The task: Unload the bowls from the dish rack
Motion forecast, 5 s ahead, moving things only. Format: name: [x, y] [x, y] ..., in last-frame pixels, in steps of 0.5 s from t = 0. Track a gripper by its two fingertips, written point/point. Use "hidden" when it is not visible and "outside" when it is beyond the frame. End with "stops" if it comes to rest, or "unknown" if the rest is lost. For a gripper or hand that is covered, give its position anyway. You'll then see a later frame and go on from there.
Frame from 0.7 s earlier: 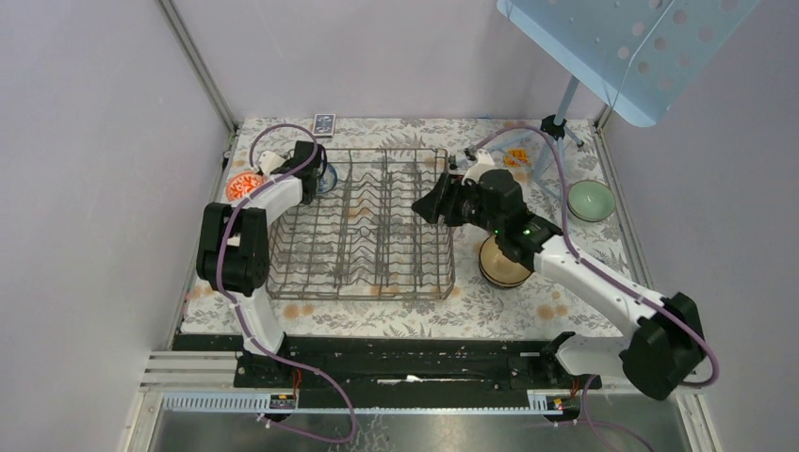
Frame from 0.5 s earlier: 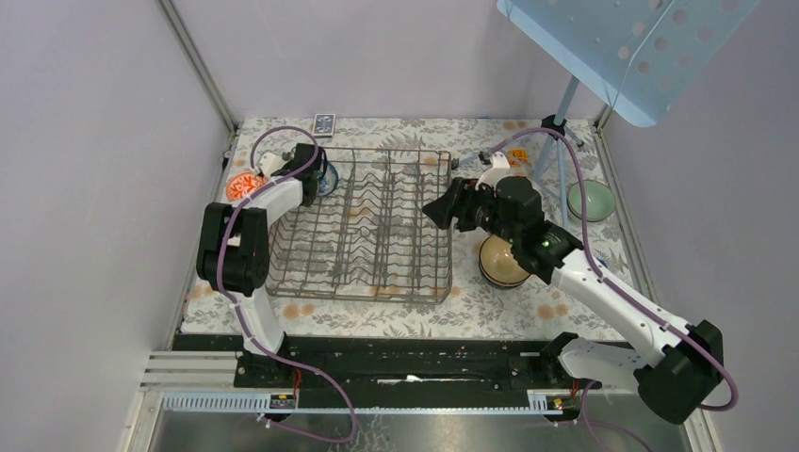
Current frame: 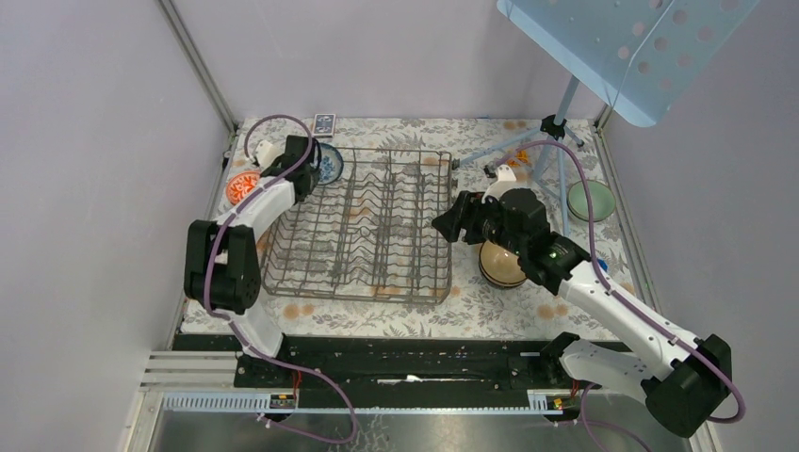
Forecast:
blue patterned bowl: [322, 164] [316, 150] [272, 149] [244, 165] [240, 174] [243, 179] [245, 184] stops
robot's left gripper: [308, 181]/[308, 181] [308, 167]/[308, 167] [251, 167]/[251, 167] [234, 187]/[234, 187] [232, 193]/[232, 193] [236, 197]/[236, 197] [237, 202]/[238, 197] [234, 204]/[237, 190] [226, 199]/[228, 190] stops
robot's right gripper: [433, 221]/[454, 219] [431, 230]/[453, 224] [442, 251]/[462, 242] [445, 262]/[465, 254] [446, 261]/[467, 254] stops

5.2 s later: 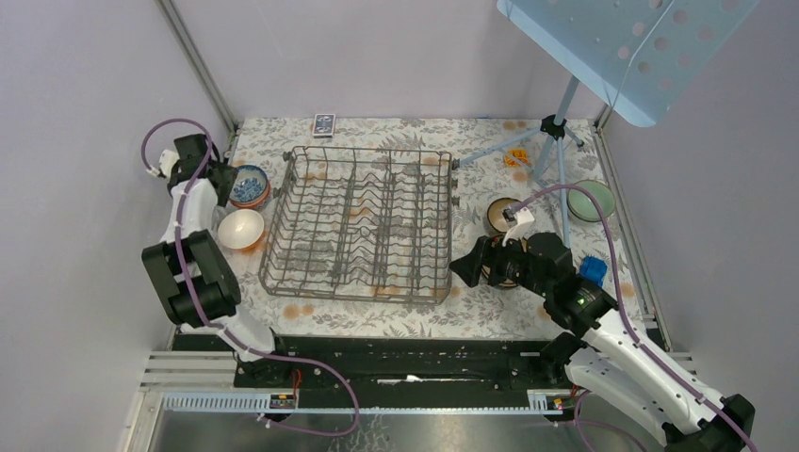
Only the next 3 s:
robot's left gripper: [227, 195]/[233, 178] [284, 166]/[312, 145] [303, 201]/[341, 194] [311, 224]/[348, 219] [316, 238]/[352, 232] stops
robot's right gripper: [450, 264]/[473, 256] [458, 254]/[485, 245] [488, 225]/[524, 225] [455, 224]/[489, 226] [447, 232]/[466, 232] [453, 232]/[464, 232] [444, 223]/[477, 222]

